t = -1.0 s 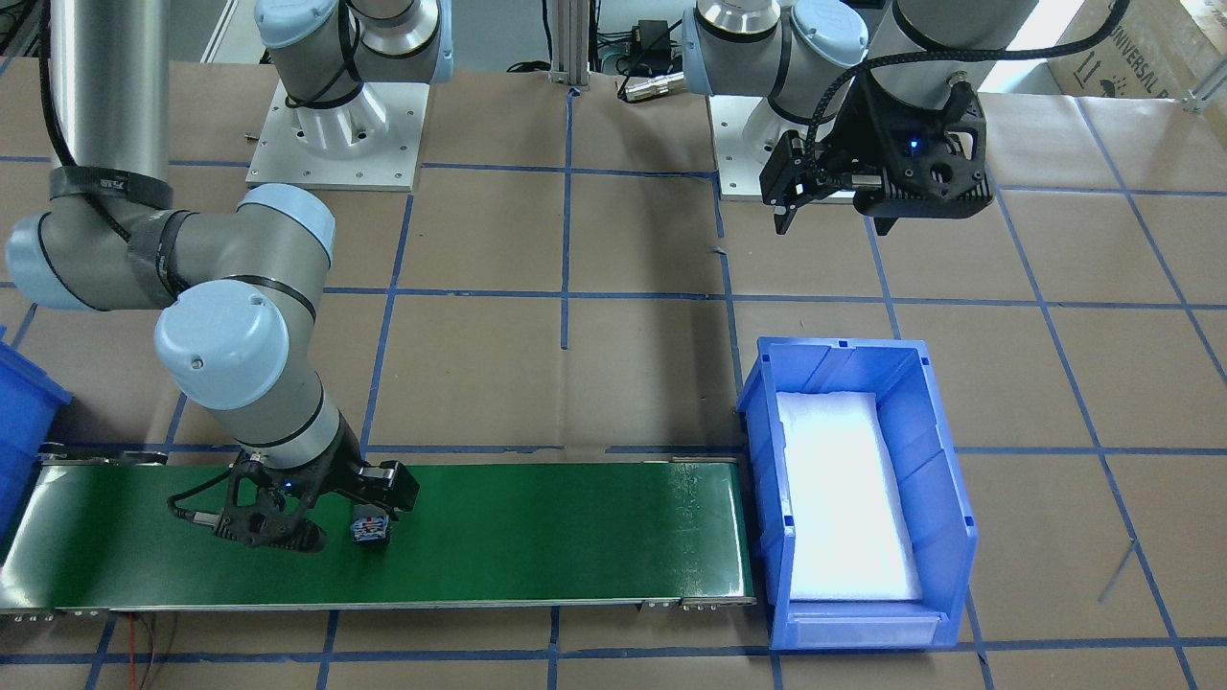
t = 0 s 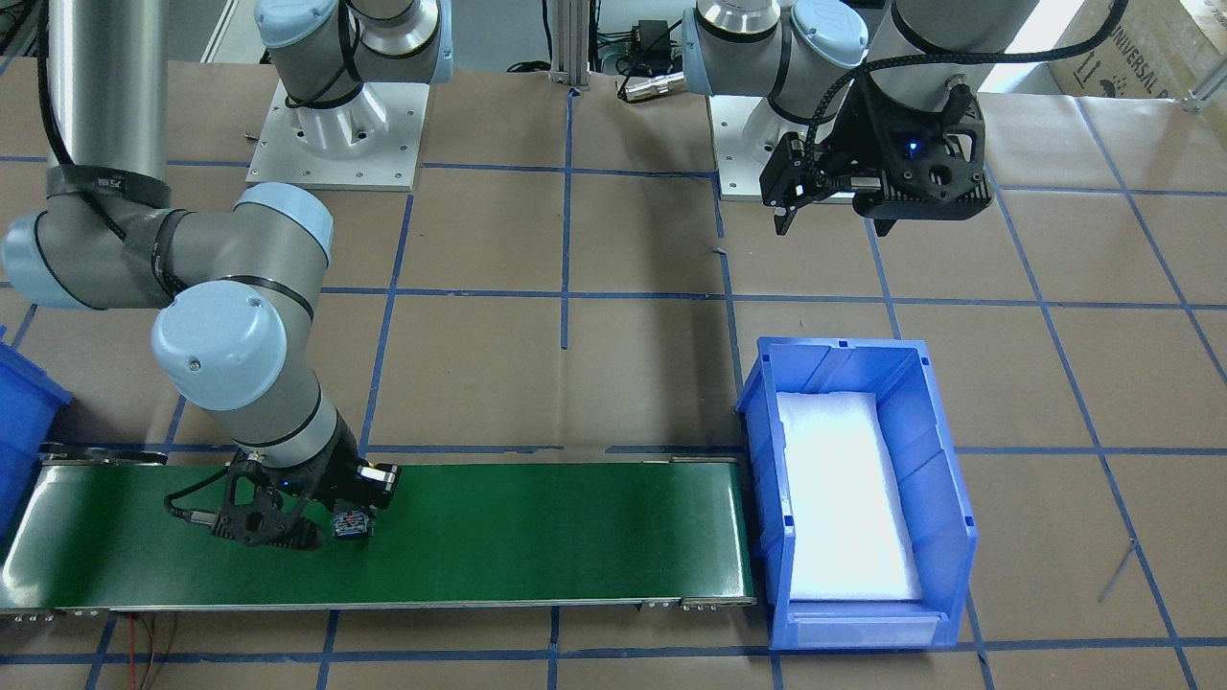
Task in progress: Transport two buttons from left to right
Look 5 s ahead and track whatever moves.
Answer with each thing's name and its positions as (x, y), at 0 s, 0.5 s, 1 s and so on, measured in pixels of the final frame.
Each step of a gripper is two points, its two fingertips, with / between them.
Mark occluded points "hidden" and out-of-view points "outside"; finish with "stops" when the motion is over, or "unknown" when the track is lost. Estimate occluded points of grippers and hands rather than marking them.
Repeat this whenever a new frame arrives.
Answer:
robot's right gripper: (371, 506)/(337, 501) (211, 441)/(172, 437) outside outside outside outside outside outside outside outside outside

